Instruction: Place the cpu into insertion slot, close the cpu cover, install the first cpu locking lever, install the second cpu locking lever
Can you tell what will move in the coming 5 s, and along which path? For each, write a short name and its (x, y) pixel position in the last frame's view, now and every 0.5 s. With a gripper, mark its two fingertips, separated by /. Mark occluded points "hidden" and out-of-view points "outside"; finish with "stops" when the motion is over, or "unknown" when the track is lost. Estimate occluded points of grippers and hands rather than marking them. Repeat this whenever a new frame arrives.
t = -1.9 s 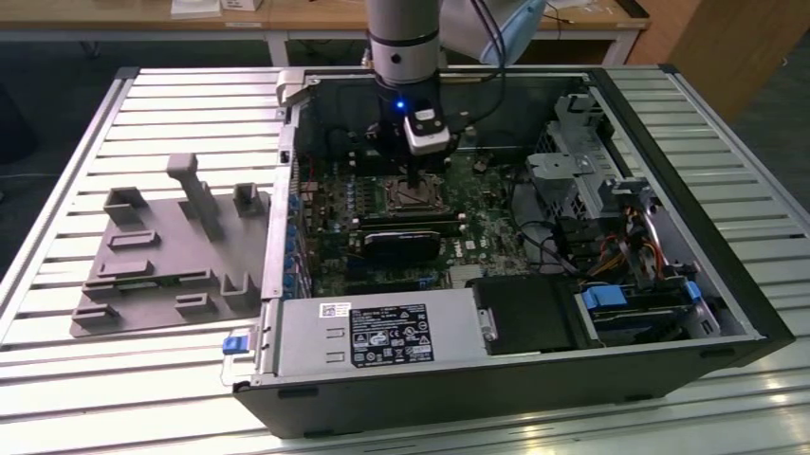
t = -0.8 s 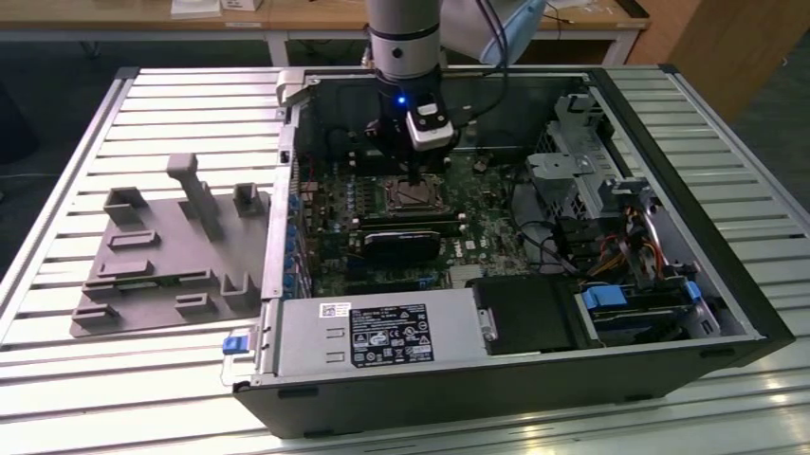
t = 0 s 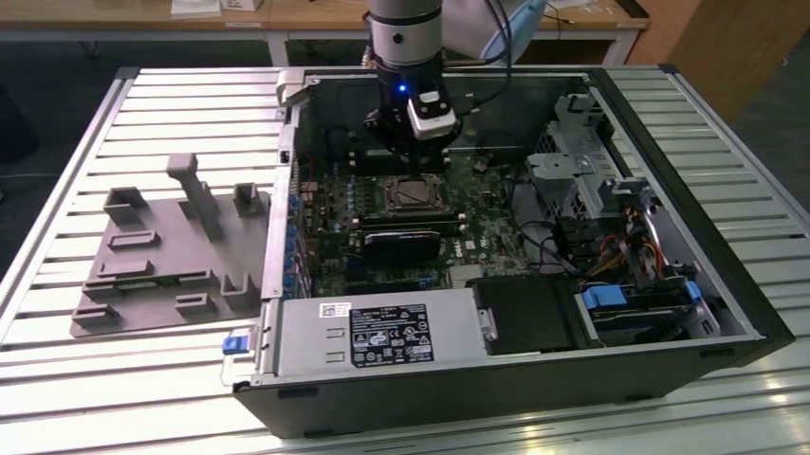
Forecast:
gripper: (416, 180)/(416, 180) (416, 181)/(416, 181) (417, 183)/(417, 183) (417, 183)/(417, 183) (417, 183)/(417, 183) (417, 184)/(417, 184) (418, 187)/(418, 187) (418, 191)/(418, 191) (419, 194)/(419, 194) (420, 197)/(420, 197) (421, 201)/(420, 201)

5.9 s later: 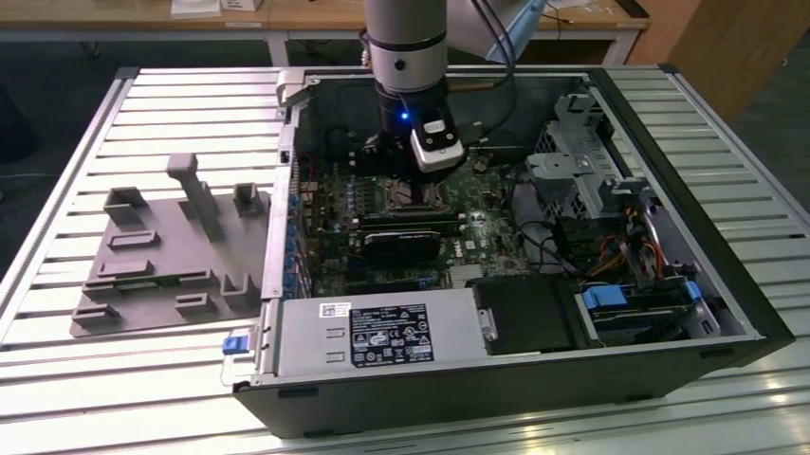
gripper: (419, 206)/(418, 206) (418, 208)/(417, 208) (412, 210)/(412, 210) (408, 213)/(408, 213) (408, 214)/(408, 214) (408, 214)/(407, 214) (408, 215)/(407, 215) (407, 215)/(407, 215) (406, 217)/(406, 217) stops

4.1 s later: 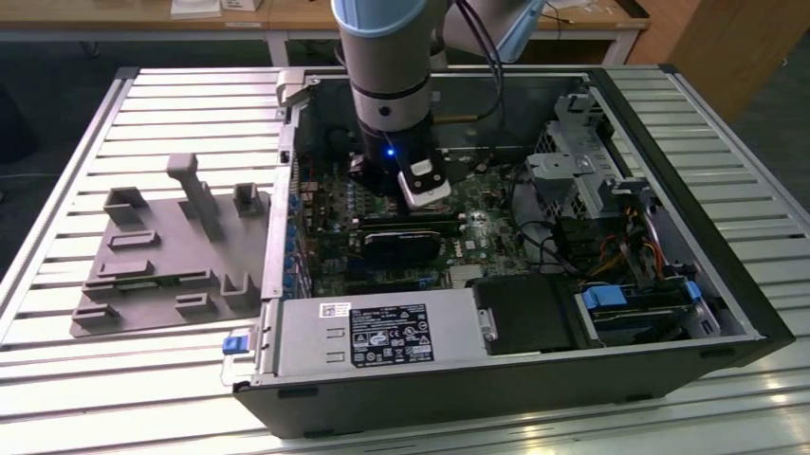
gripper: (405, 217)/(405, 217) (403, 216)/(402, 216) (400, 216)/(400, 216) (398, 217)/(398, 217) (396, 217)/(395, 217) (393, 216)/(393, 216) (391, 216)/(391, 216) stops

